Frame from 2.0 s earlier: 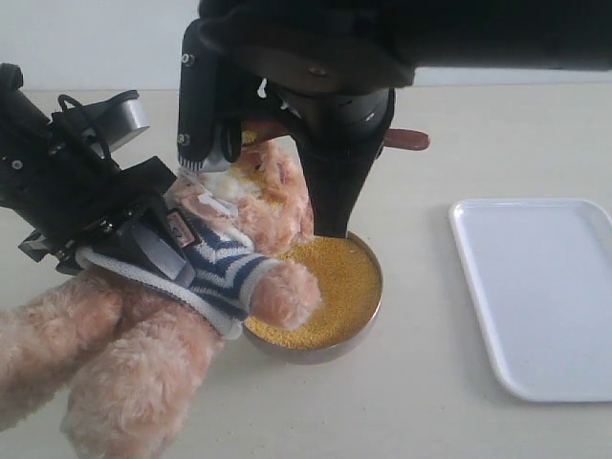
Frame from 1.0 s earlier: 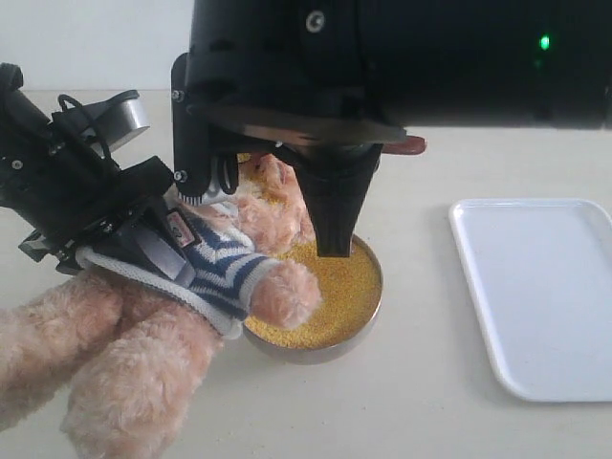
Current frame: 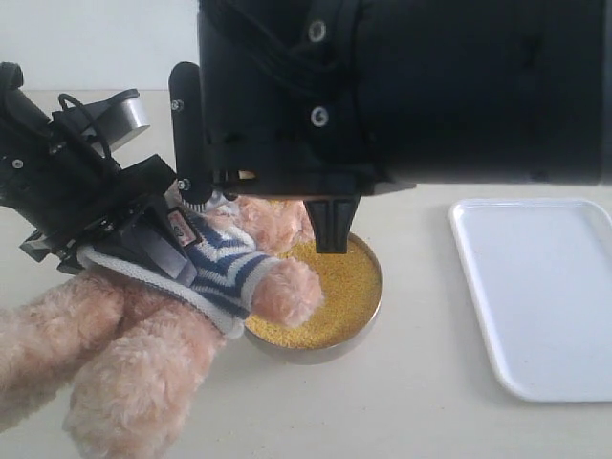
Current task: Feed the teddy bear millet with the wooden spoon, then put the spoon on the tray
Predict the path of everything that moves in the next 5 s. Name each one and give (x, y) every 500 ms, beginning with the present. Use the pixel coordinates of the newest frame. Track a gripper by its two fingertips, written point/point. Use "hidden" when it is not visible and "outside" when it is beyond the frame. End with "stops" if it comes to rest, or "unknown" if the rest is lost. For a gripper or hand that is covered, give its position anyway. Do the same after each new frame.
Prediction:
teddy bear in striped sweater: (172, 290) (172, 290) (172, 290) (172, 290) (172, 290) (172, 290) (168, 287) (155, 262) (137, 242) (108, 261) (86, 277)
dark wooden spoon: (318, 167) (316, 163) (323, 150) (340, 124) (358, 97) (374, 112) (400, 110) (479, 164) (552, 226) (558, 251) (560, 274)
robot's left gripper: (170, 298)/(201, 288) (170, 298)/(201, 288) (170, 298)/(201, 288) (170, 298)/(201, 288) (169, 298)/(200, 289) (169, 298)/(200, 289) (168, 298)/(200, 289) (154, 260)/(186, 253) (114, 244)/(146, 234) (51, 258)/(83, 247) (49, 290)/(82, 281)
robot's right gripper: (341, 142)/(341, 129) (341, 148)/(341, 135) (343, 154)/(345, 140) (343, 139)/(349, 128) (378, 128)/(387, 119) (381, 161)/(391, 155) (397, 154)/(408, 149) (475, 135)/(487, 134) (570, 254)/(581, 252) (579, 300)/(591, 298) (567, 304)/(578, 302)

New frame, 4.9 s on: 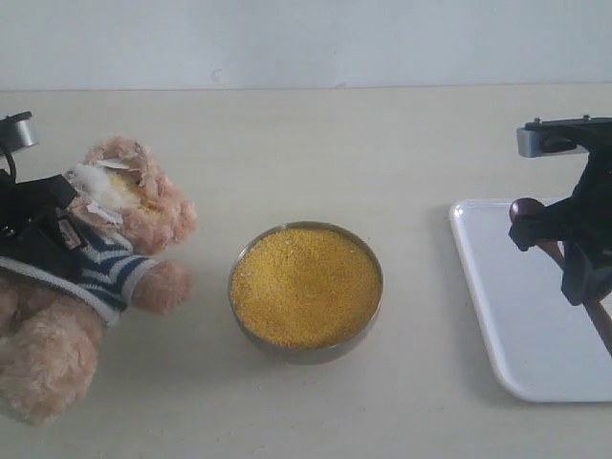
teddy bear in striped sweater: (85, 276) (91, 279) (95, 284) (95, 289) stops
dark wooden spoon: (563, 272) (549, 286) (537, 294) (530, 295) (524, 294) (520, 293) stops
robot's left gripper: (47, 294)/(80, 285) (59, 299)/(92, 290) (72, 305)/(103, 297) (73, 305)/(103, 297) (62, 310)/(119, 294) (61, 298)/(125, 277) (39, 285)/(105, 270) (23, 255)/(91, 244) outside/(58, 137) outside outside
robot's right gripper: (572, 302)/(583, 300) (557, 320)/(568, 319) (542, 327)/(552, 326) (541, 320)/(551, 319) (526, 322)/(565, 316) (526, 321)/(564, 315) (526, 302)/(565, 296) (526, 296)/(565, 291) (522, 256)/(560, 251) (589, 34)/(589, 34) outside

